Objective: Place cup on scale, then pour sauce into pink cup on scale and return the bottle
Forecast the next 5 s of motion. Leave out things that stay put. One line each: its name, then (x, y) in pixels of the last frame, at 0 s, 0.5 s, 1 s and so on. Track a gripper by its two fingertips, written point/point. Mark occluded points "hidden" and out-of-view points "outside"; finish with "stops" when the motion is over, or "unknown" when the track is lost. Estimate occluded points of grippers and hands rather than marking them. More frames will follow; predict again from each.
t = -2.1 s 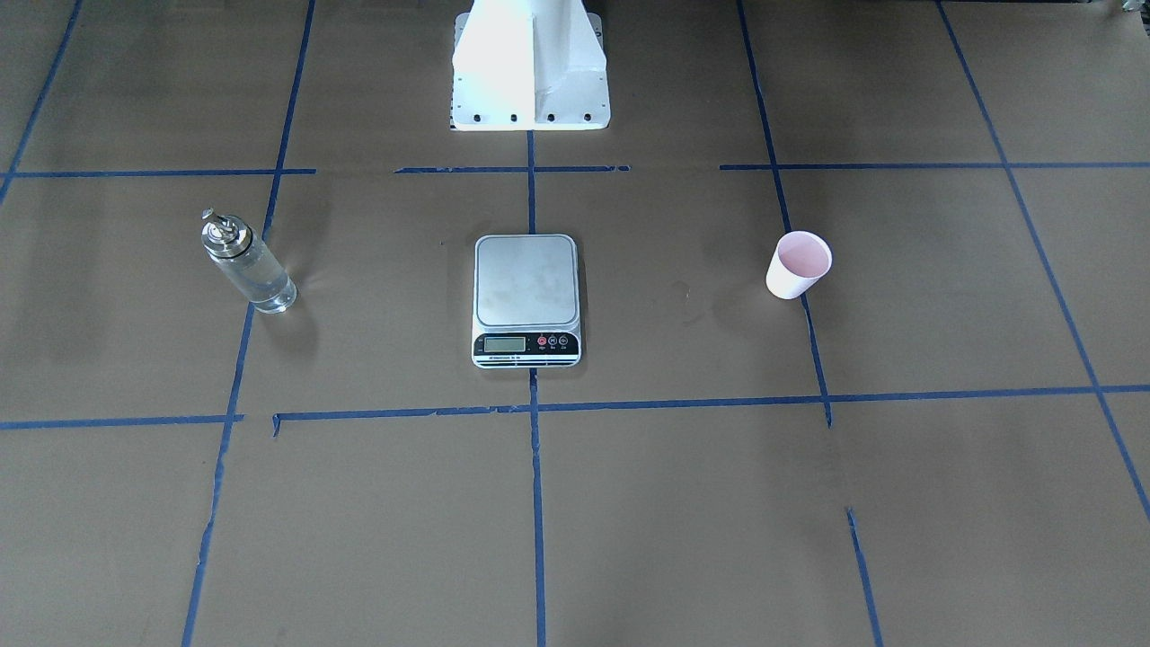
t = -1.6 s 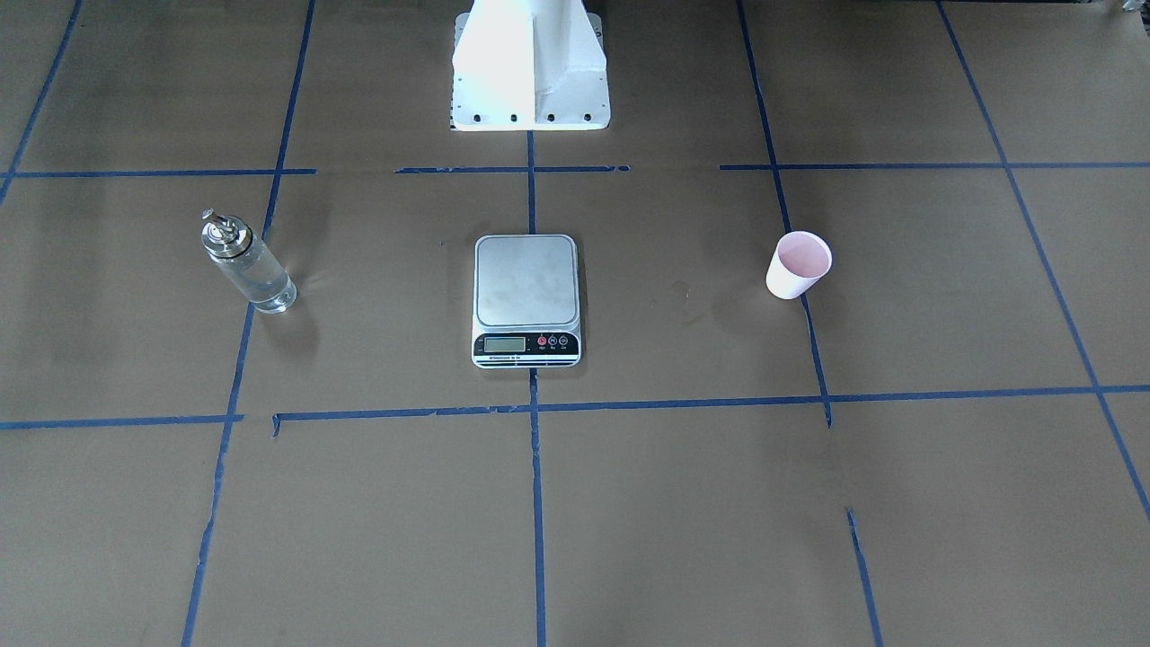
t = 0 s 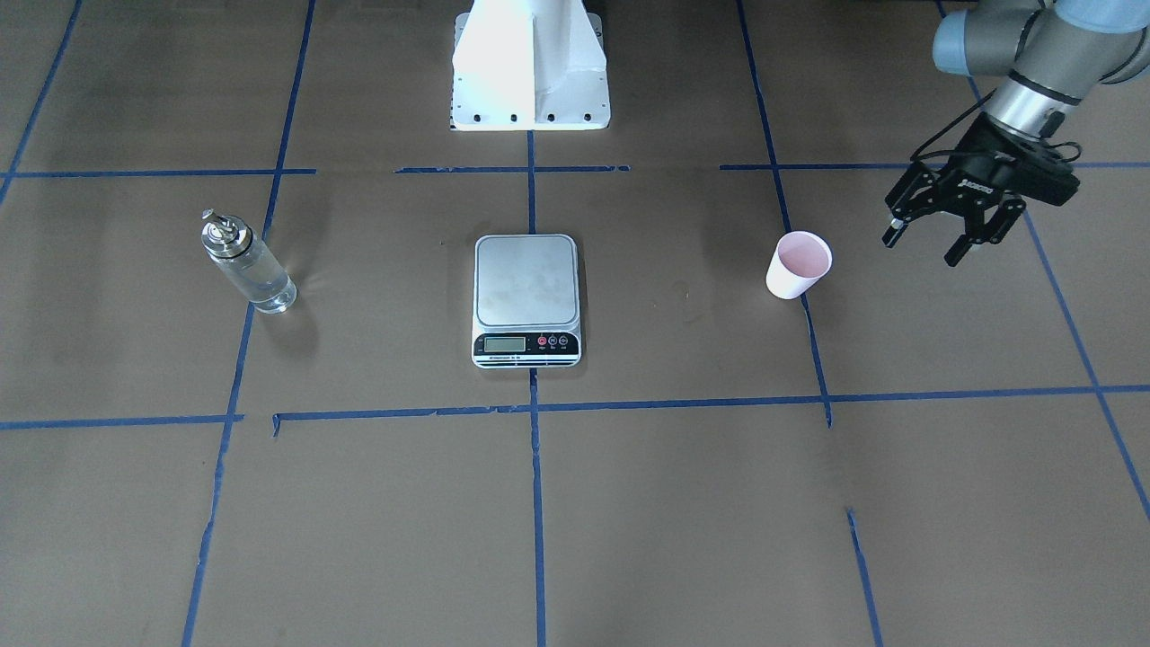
pink cup: (798, 264) (795, 267) (793, 270) (791, 273) (721, 277) (644, 282) (566, 286) (539, 284) (531, 279) stops
robot's left gripper: (931, 275)/(876, 256) (861, 265)/(813, 253) (832, 275)/(801, 268) (810, 284)/(809, 284) (793, 292)/(792, 292) (688, 321)/(687, 321) (588, 294)/(586, 294) (565, 287)/(563, 287) (555, 276)/(554, 276) (547, 265)/(540, 263) (562, 251)/(516, 235)

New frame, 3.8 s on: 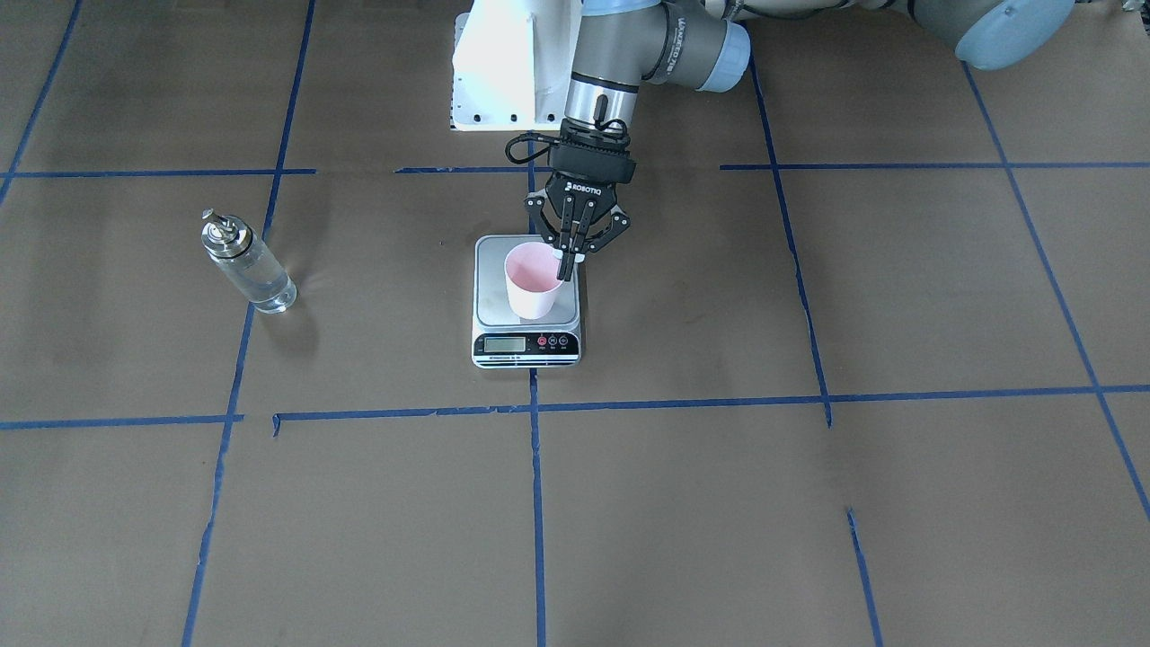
robot's left gripper: (558, 279)/(557, 279) (549, 269)/(546, 268) (550, 258)/(529, 252) (606, 264)/(538, 238) (821, 344)/(747, 314) (1113, 363)/(1031, 326) outside/(1143, 289) outside/(1148, 273) stops
robot's right gripper: outside outside outside outside outside outside (148, 124)/(72, 136) (253, 130)/(179, 138) (279, 193)/(211, 201) (288, 241)/(226, 249) (291, 252)/(228, 259)

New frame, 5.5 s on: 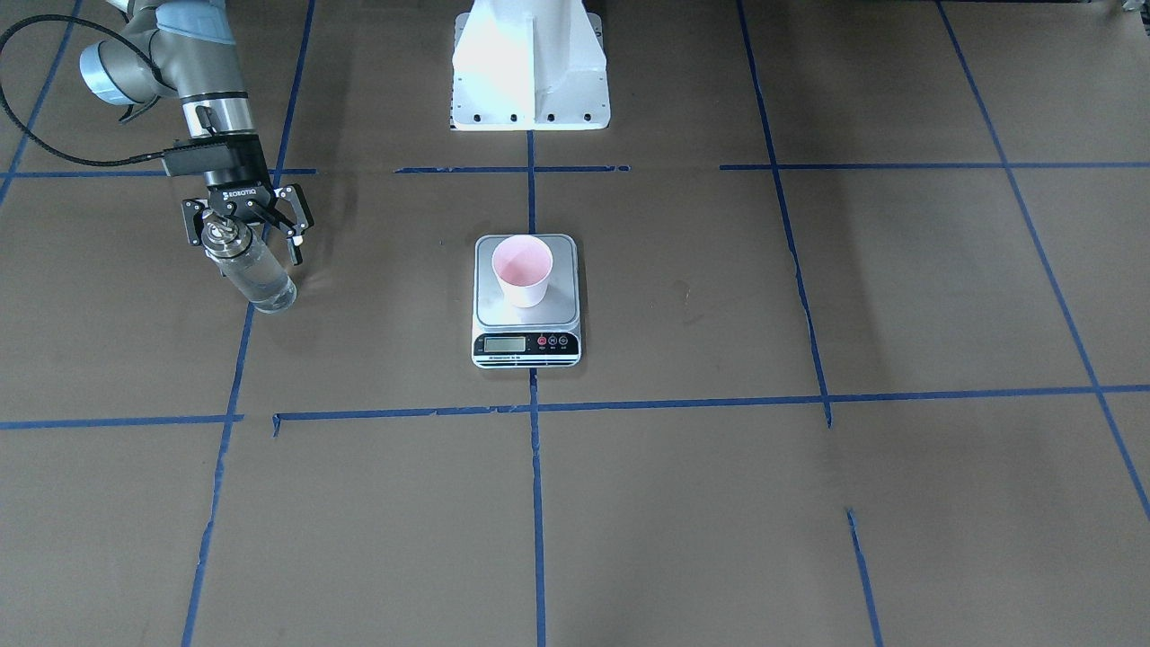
clear glass bottle with metal spout: (250, 264) (250, 264) (250, 264) (248, 263) (246, 260) (243, 257) (245, 257) (248, 257) (285, 273) (326, 291) (364, 306)
robot's left gripper: outside/(1145, 271) outside/(1145, 271) outside/(1145, 271) outside/(1145, 271) outside/(1144, 271) outside/(1145, 271) outside/(1145, 271) outside/(1143, 256) outside stops
robot's right gripper: (293, 257)/(229, 265) (286, 261)/(220, 269) (279, 266)/(212, 273) (282, 266)/(213, 273) (265, 276)/(216, 280) (267, 270)/(217, 275) (273, 264)/(219, 271) (280, 271)/(223, 279) (306, 284)/(248, 290) (345, 305)/(291, 307) (387, 326)/(345, 323)

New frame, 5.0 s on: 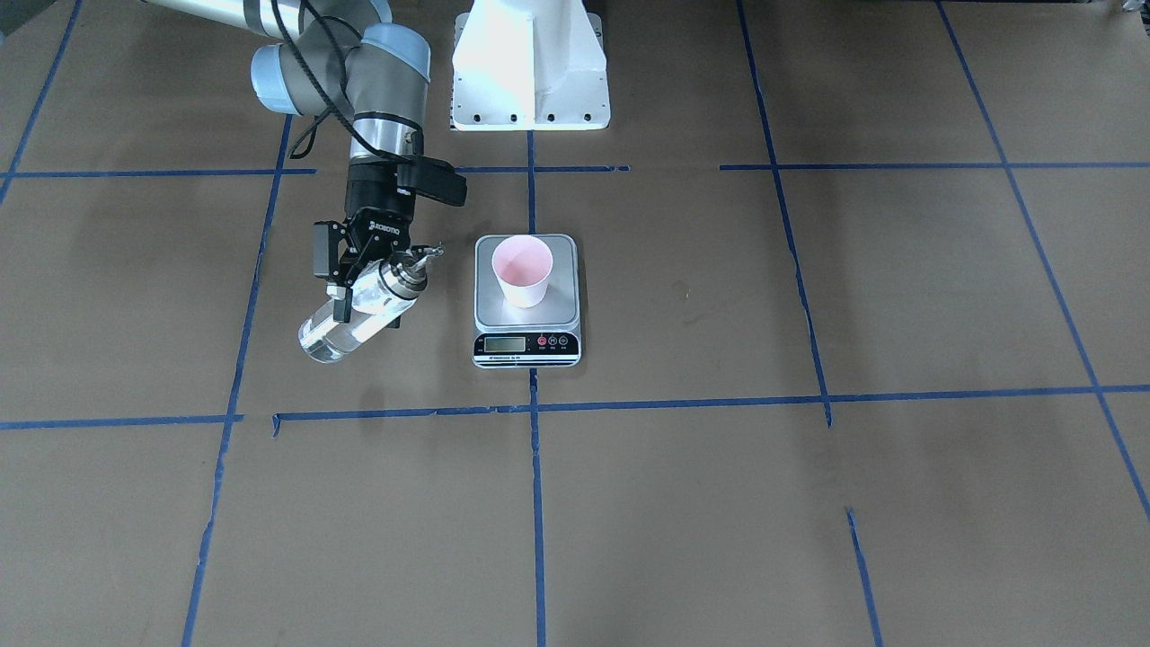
clear glass bottle with metal spout: (363, 307) (372, 296) (380, 285) (382, 280) (382, 277) (381, 274) (381, 273) (381, 273) (381, 273) (386, 270) (395, 267)
robot's right gripper: (384, 326)/(340, 323) (407, 310)/(378, 302) (400, 305)/(385, 294) (390, 301)/(386, 287) (388, 299)/(388, 285) (388, 298)/(389, 284) (388, 298)/(389, 284) (388, 298)/(389, 284) (388, 298)/(388, 284) (398, 296)/(390, 282) (426, 293)/(394, 288)

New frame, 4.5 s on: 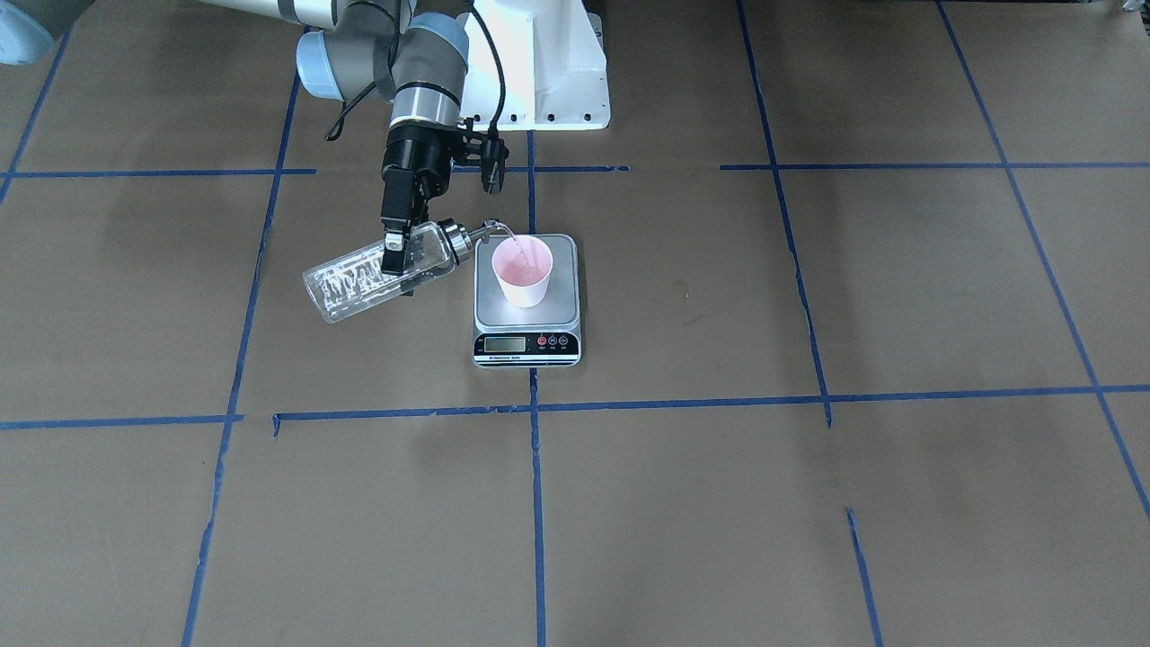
clear glass bottle with metal spout: (386, 270) (395, 266) (404, 263) (359, 265) (295, 269) (258, 274) (253, 280) (248, 285) stops
robot's right gripper: (400, 296)/(390, 282) (428, 293)/(394, 288) (441, 283)/(392, 290) (385, 266)/(335, 274) (302, 279)/(252, 283) (279, 287)/(230, 291) (272, 295)/(223, 298) (278, 292)/(219, 295) (282, 287)/(212, 291) (272, 278)/(203, 282) (285, 255)/(218, 263)

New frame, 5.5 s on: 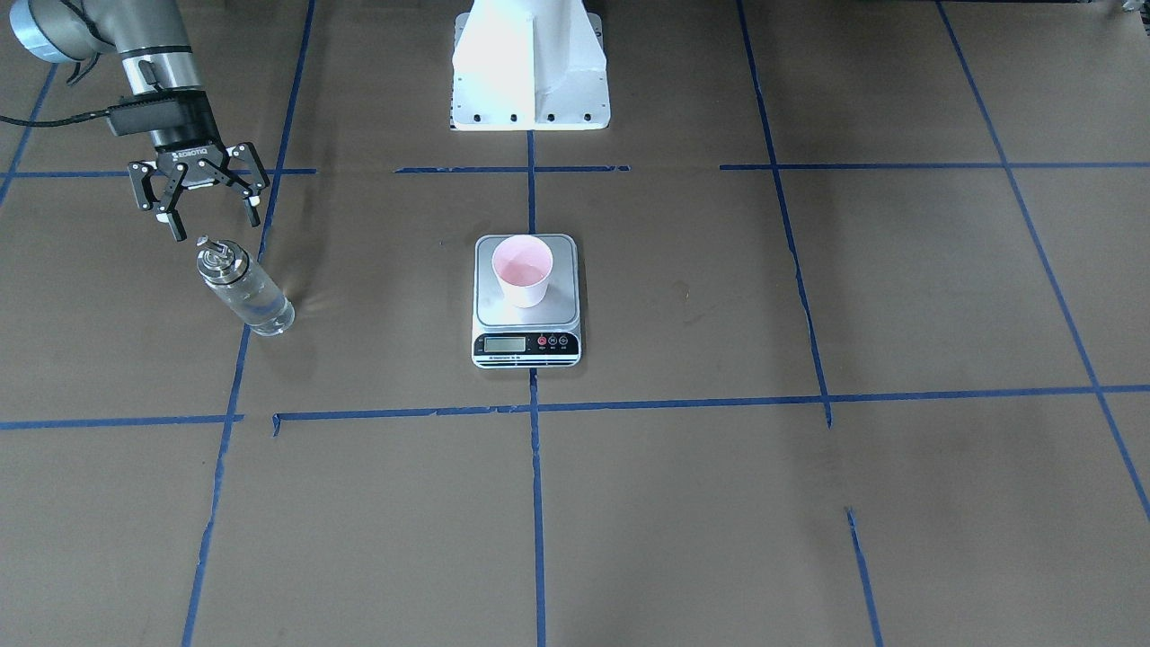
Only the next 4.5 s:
robot's right gripper: (251, 219)/(182, 230) (131, 240)/(52, 257) outside outside outside outside outside outside outside outside

